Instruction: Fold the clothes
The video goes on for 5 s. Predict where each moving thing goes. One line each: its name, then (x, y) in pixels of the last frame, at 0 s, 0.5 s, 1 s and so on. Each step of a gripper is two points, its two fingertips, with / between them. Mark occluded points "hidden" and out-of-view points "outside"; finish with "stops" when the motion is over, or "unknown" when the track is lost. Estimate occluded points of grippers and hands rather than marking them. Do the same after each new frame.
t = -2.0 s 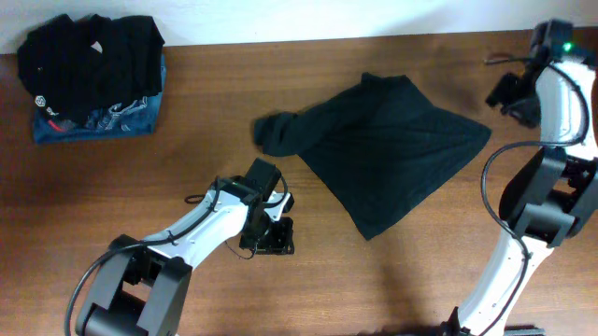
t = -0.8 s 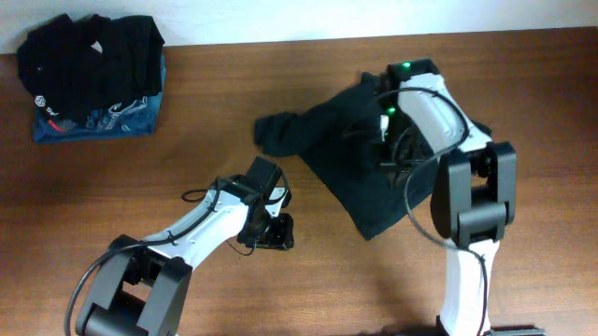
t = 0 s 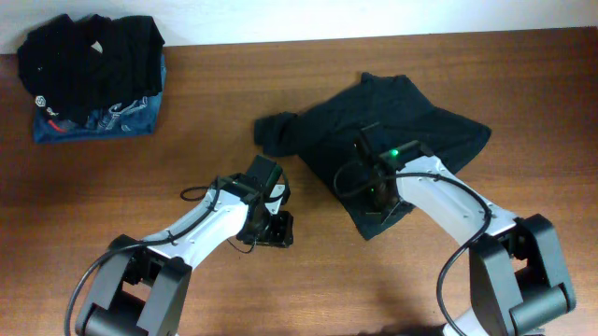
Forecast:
dark T-shirt: (383, 147) (383, 147) (383, 149) (383, 149) (383, 149) (383, 149) (383, 149) (386, 156) (402, 171) (423, 181) (423, 181)
robot's right gripper: (377, 209)/(377, 209) (370, 218)/(370, 218) (375, 231)/(376, 231) (418, 235)/(418, 235) (421, 211)/(421, 212) (387, 212)/(387, 212) (381, 221)/(381, 221) (392, 236)/(392, 236) (439, 248)/(439, 248) (495, 246)/(495, 246) (474, 151)/(492, 167)

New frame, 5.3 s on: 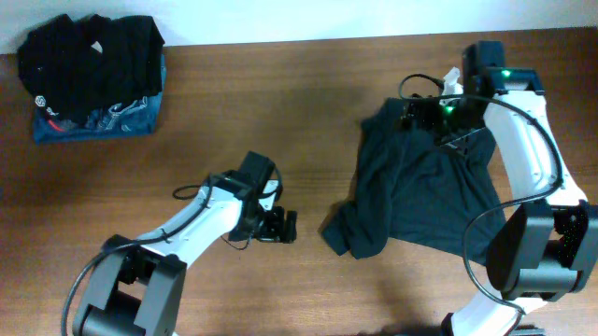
dark T-shirt: (423, 181) (423, 181) (423, 181) (423, 181) (422, 181) (406, 178) (382, 171) (377, 172) stops
robot's left gripper: (254, 235)/(294, 236) (226, 231)/(266, 223) (215, 232)/(255, 225) (214, 232)/(255, 225) (214, 232)/(255, 226) (211, 238)/(252, 235) (208, 244)/(250, 242) (257, 211)/(296, 222) (293, 223)/(332, 223) (296, 187)/(339, 193) (302, 192)/(331, 196)
robot's right gripper: (395, 126)/(431, 145) (387, 150)/(419, 167) (384, 166)/(406, 179) (387, 169)/(396, 174) (385, 159)/(389, 162) (317, 136)/(317, 136) (247, 126)/(276, 135) (314, 87)/(337, 103) (386, 113)/(419, 132) (387, 130)/(422, 147) (387, 139)/(421, 156)

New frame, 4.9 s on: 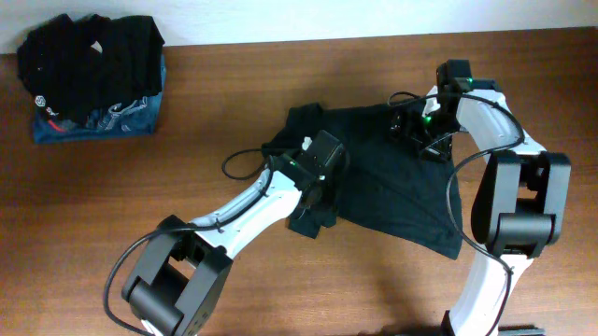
dark T-shirt: (377, 172) (377, 172) (361, 177) (325, 186) (318, 188) (319, 187) (336, 176) (371, 159) (387, 157) stops
robot's left gripper: (301, 192)/(332, 196) (317, 194)/(317, 194) (268, 190)/(268, 190) (185, 196)/(231, 196) (185, 196)/(231, 196) (185, 195)/(231, 195) (189, 197)/(235, 196) (208, 198)/(254, 196) (264, 196)/(306, 202) (267, 211)/(304, 216) (282, 203)/(287, 204)
robot's right gripper: (387, 139)/(421, 156) (387, 139)/(421, 156) (387, 135)/(421, 152) (387, 136)/(421, 152) (389, 140)/(391, 140) (392, 135)/(392, 135) (412, 114)/(412, 114) (460, 107)/(468, 111) (447, 95)/(484, 115) (414, 131)/(451, 147) (401, 168)/(440, 181)

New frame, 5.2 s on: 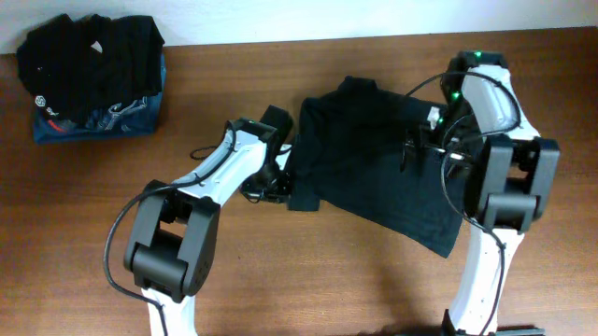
dark T-shirt: (387, 157) (369, 165) (358, 170) (358, 170) (358, 170) (357, 168) stops
robot's left gripper: (279, 200)/(279, 200) (234, 205)/(234, 205) (188, 199)/(231, 204) (173, 183)/(218, 181) (133, 195)/(177, 183) (133, 195)/(178, 183) (133, 194)/(178, 182) (147, 198)/(192, 186) (240, 189)/(283, 193) (243, 173)/(286, 176) (244, 173)/(284, 175)
robot's right gripper: (402, 170)/(442, 183) (408, 163)/(449, 175) (384, 149)/(423, 157) (299, 114)/(333, 122) (277, 127)/(309, 136) (274, 130)/(284, 132) (248, 117)/(248, 117) (210, 111)/(242, 117) (296, 91)/(323, 108) (303, 103)/(328, 114) (305, 109)/(330, 117)

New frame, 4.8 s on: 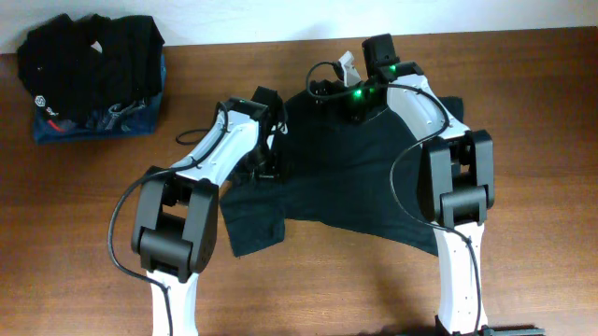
dark T-shirt: (357, 164) (357, 164) (338, 167) (324, 169) (313, 171) stops
robot's left gripper: (241, 179)/(282, 181) (251, 172)/(274, 174) (229, 170)/(229, 170) (175, 168)/(206, 170) (154, 169)/(196, 171) (122, 174)/(165, 170) (126, 174)/(168, 168) stops
robot's right gripper: (304, 107)/(329, 115) (305, 110)/(331, 117) (307, 111)/(334, 118) (311, 114)/(340, 120) (298, 112)/(327, 116) (278, 115)/(306, 127) (275, 113)/(305, 133) (297, 112)/(300, 115) (291, 107)/(312, 124) (295, 107)/(313, 122) (306, 114)/(306, 114)

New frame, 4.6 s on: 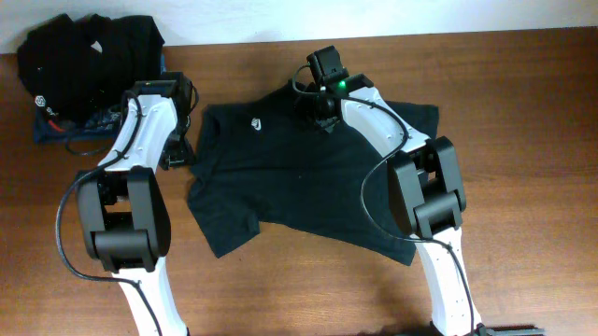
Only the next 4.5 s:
dark T-shirt: (313, 171) (313, 170) (312, 165) (312, 162) (312, 163) (312, 163) (312, 163) (311, 163) (306, 159) (303, 157)
robot's left gripper: (129, 174)/(172, 168) (129, 174)/(172, 168) (133, 175)/(175, 168) (166, 175)/(208, 169) (199, 138)/(240, 138) (245, 95)/(245, 95) (253, 95)/(253, 95) (241, 98)/(241, 98) (212, 96)/(216, 96) (185, 97)/(224, 100)
robot's right gripper: (298, 108)/(311, 120) (306, 112)/(306, 112) (287, 53)/(287, 53) (285, 21)/(302, 36) (312, 61)/(344, 75) (394, 110)/(394, 110) (392, 119)/(392, 119) (396, 131)/(397, 132) (416, 131)/(417, 131) (424, 118)/(426, 119)

